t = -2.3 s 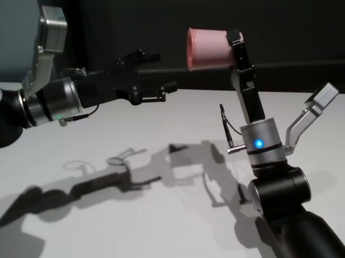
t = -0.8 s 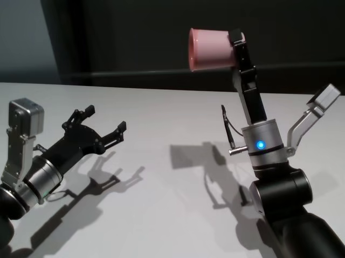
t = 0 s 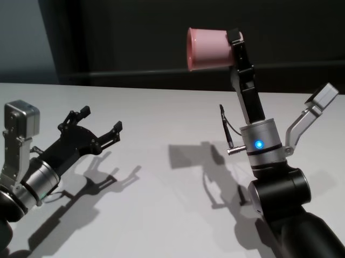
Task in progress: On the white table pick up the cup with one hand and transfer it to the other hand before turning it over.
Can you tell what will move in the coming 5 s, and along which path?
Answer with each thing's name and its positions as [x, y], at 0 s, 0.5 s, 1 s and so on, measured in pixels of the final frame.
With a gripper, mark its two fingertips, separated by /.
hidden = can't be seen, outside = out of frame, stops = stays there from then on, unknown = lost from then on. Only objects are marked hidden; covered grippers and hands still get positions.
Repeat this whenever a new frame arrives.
pink cup: [213, 49] [218, 49] [232, 51] [232, 61] [224, 76] [211, 101] [204, 122] [196, 142] [187, 145] [188, 153] [188, 157]
robot's right gripper: [233, 30]/[229, 41] [239, 30]/[237, 41] [245, 31]/[250, 42] [237, 38]/[251, 45] [219, 58]/[239, 59] [202, 86]/[224, 82] [192, 109]/[214, 102] [181, 126]/[202, 117] [173, 133]/[193, 123] [172, 139]/[193, 130] [173, 144]/[193, 134]

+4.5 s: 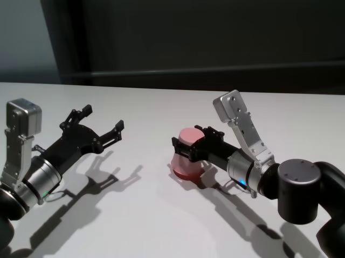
robot's right gripper: [172, 139]/[193, 130] [173, 144]/[193, 134] [173, 146]/[195, 135] [171, 147]/[197, 134] [169, 145]/[196, 131] [166, 130]/[193, 117] [179, 114]/[207, 102] [207, 114]/[236, 103] [230, 126]/[260, 116] [236, 131]/[266, 123] [235, 132]/[265, 124]

